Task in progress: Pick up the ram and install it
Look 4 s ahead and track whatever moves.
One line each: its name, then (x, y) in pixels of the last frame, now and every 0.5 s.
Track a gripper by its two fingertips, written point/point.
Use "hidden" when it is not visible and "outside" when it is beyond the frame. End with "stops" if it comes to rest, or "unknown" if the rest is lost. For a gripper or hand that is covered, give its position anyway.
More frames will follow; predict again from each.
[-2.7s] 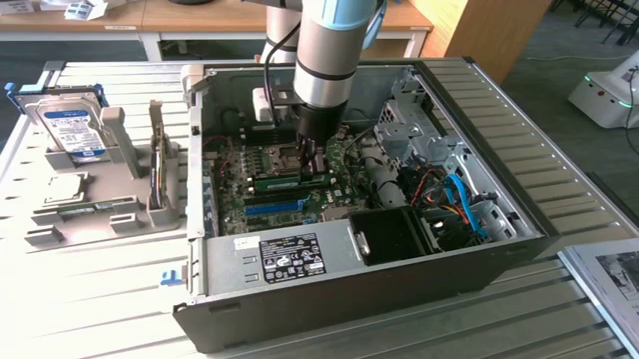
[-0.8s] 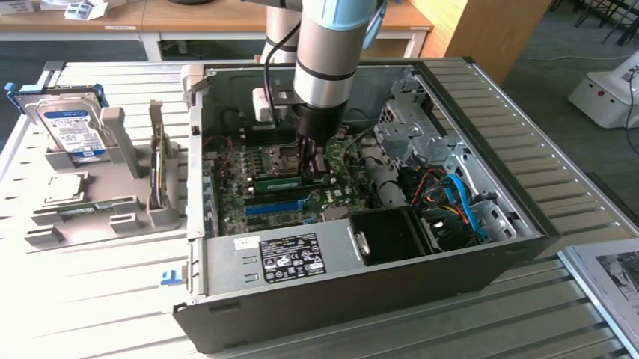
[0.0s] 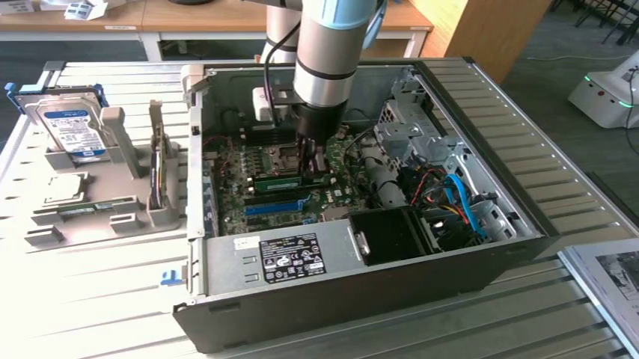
black robot gripper: (307, 184)/(306, 175) (307, 183)/(306, 173) (308, 181)/(306, 172) (308, 178)/(306, 168) (309, 173)/(307, 163) (309, 165)/(308, 156) (310, 160)/(309, 151) (311, 156)/(309, 147) (311, 152)/(309, 143)

